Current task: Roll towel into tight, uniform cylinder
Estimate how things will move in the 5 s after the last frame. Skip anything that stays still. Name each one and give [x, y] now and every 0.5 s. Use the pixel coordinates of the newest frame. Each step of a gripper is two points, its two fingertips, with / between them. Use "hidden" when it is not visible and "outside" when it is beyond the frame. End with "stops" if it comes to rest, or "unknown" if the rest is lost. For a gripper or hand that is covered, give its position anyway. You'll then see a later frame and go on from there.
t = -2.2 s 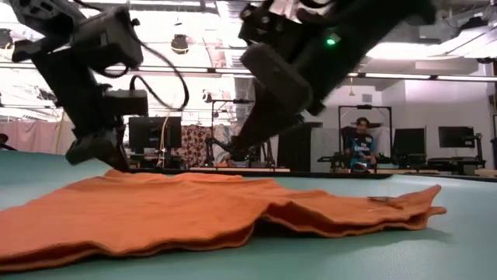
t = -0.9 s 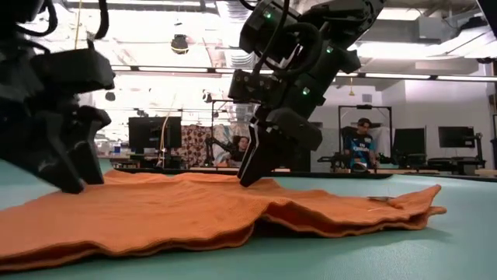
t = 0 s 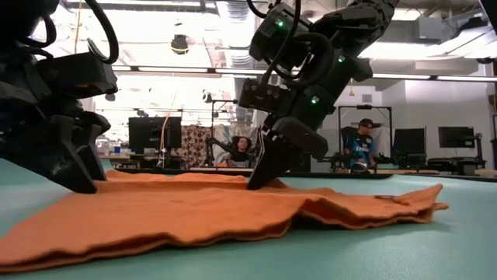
orange towel: [189, 211] [182, 202] [175, 165] [191, 145] [199, 140] [208, 135] [216, 131] [230, 126] [234, 140] [223, 161] [216, 175]
left gripper: [96, 192]/[106, 181] [88, 189]/[96, 185] [132, 125]/[137, 123] [167, 96]/[172, 94] [168, 93]/[174, 90] [170, 89]/[175, 85] [171, 85]/[176, 81] [186, 85]/[191, 82] [169, 116]/[173, 113] [132, 147]/[137, 143] [127, 142]/[138, 137]
right gripper: [252, 190]/[247, 187] [241, 177]/[238, 174] [228, 133]/[223, 130] [238, 117]/[233, 114] [247, 111]/[243, 108] [257, 106]/[253, 103] [267, 101]/[262, 97] [268, 103]/[263, 99] [271, 115]/[267, 111] [280, 144]/[275, 139] [282, 142]/[277, 137]

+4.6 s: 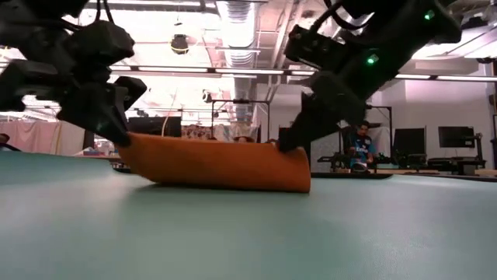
orange towel: [219, 164] [215, 177] [214, 183] [214, 183] [214, 183] [214, 186] [214, 189] stops
left gripper: [126, 146]/[130, 142] [127, 141]/[139, 135] [126, 139]/[142, 133] [124, 140]/[140, 135] [123, 141]/[138, 136] [121, 132]/[138, 130] [119, 124]/[138, 124] [117, 116]/[138, 117] [113, 113]/[137, 113] [110, 128]/[138, 127] [110, 171]/[140, 170]
right gripper: [283, 152]/[278, 148] [282, 139]/[277, 134] [283, 144]/[279, 138] [287, 160]/[282, 155] [291, 177]/[286, 172] [288, 174]/[282, 168] [284, 171]/[279, 165] [280, 169]/[276, 161] [286, 197]/[281, 188] [297, 210]/[292, 201] [316, 201]/[311, 192]

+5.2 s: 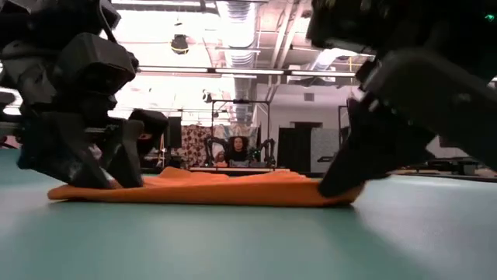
orange towel: [213, 191] [214, 190] [228, 179] [221, 177] [211, 173] [200, 171] [195, 170] [195, 170] [195, 171] [196, 174] [200, 176]
left gripper: [109, 188]/[141, 187] [123, 182]/[148, 173] [120, 185]/[148, 180] [116, 186]/[144, 181] [115, 187]/[143, 182] [115, 188]/[142, 182] [115, 188]/[141, 182] [107, 131]/[130, 129] [107, 95]/[125, 96] [129, 149]/[141, 145] [127, 162]/[138, 159]
right gripper: [324, 197]/[318, 189] [323, 203]/[318, 196] [318, 157]/[312, 152] [304, 156]/[298, 152] [288, 156]/[282, 152] [283, 168]/[278, 164] [284, 179]/[287, 176] [283, 180]/[292, 179] [282, 180]/[291, 179] [280, 180]/[290, 179] [278, 179]/[287, 179]

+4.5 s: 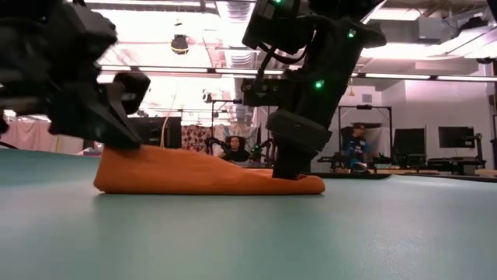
orange towel: [196, 174] [200, 176] [203, 178] [211, 179] [225, 179] [229, 178] [229, 178] [222, 180] [214, 183] stops
left gripper: [129, 149]/[141, 145] [127, 162]/[138, 159] [125, 175]/[136, 172] [126, 184]/[136, 181] [130, 184]/[140, 181] [130, 184]/[141, 181] [130, 184]/[141, 181] [130, 183]/[141, 181] [127, 183]/[137, 181] [122, 184]/[132, 181] [123, 183]/[133, 181]
right gripper: [280, 180]/[290, 179] [278, 179]/[287, 179] [276, 179]/[285, 178] [280, 174]/[287, 173] [293, 163]/[297, 160] [302, 156]/[306, 153] [289, 139]/[292, 136] [289, 152]/[292, 150] [305, 173]/[308, 170] [297, 155]/[299, 151] [275, 148]/[277, 144]

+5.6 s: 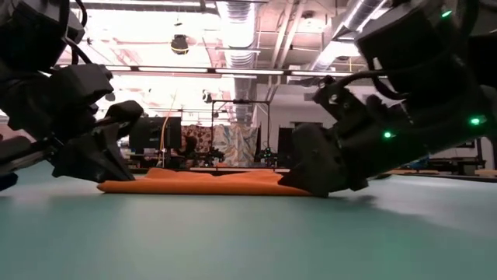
orange towel: [210, 183] [211, 182] [202, 178] [213, 181] [223, 182] [230, 181] [227, 182] [224, 184] [227, 182] [226, 181] [239, 180]
left gripper: [127, 182]/[136, 180] [139, 163]/[145, 161] [144, 119]/[148, 116] [145, 156]/[151, 154] [146, 183]/[153, 181] [145, 183]/[152, 181] [145, 183]/[152, 181] [145, 183]/[152, 181] [144, 183]/[151, 181] [141, 182]/[149, 180] [149, 159]/[156, 155]
right gripper: [278, 184]/[281, 180] [273, 184]/[277, 180] [273, 184]/[277, 180] [282, 184]/[285, 181] [293, 172]/[295, 168] [301, 128]/[302, 124] [294, 147]/[293, 135] [301, 192]/[304, 173] [303, 191]/[315, 169] [303, 189]/[317, 172] [315, 184]/[329, 169]

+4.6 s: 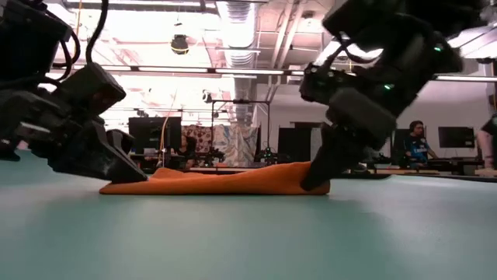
orange towel: [225, 181] [242, 179] [256, 176] [268, 172] [280, 172] [280, 173] [278, 174] [277, 177] [275, 179] [265, 179] [265, 179]
left gripper: [141, 182]/[148, 180] [151, 154]/[158, 149] [154, 137]/[162, 131] [154, 138]/[163, 132] [169, 126]/[178, 120] [186, 117]/[195, 112] [202, 165]/[208, 161] [213, 176]/[219, 171] [223, 187]/[228, 181] stops
right gripper: [304, 189]/[318, 173] [318, 183]/[332, 168] [327, 172]/[341, 159] [334, 163]/[344, 151] [342, 164]/[347, 152] [341, 172]/[345, 160] [339, 179]/[342, 167] [335, 178]/[337, 167] [330, 178]/[332, 168] [337, 173]/[334, 167] [312, 143]/[308, 138]

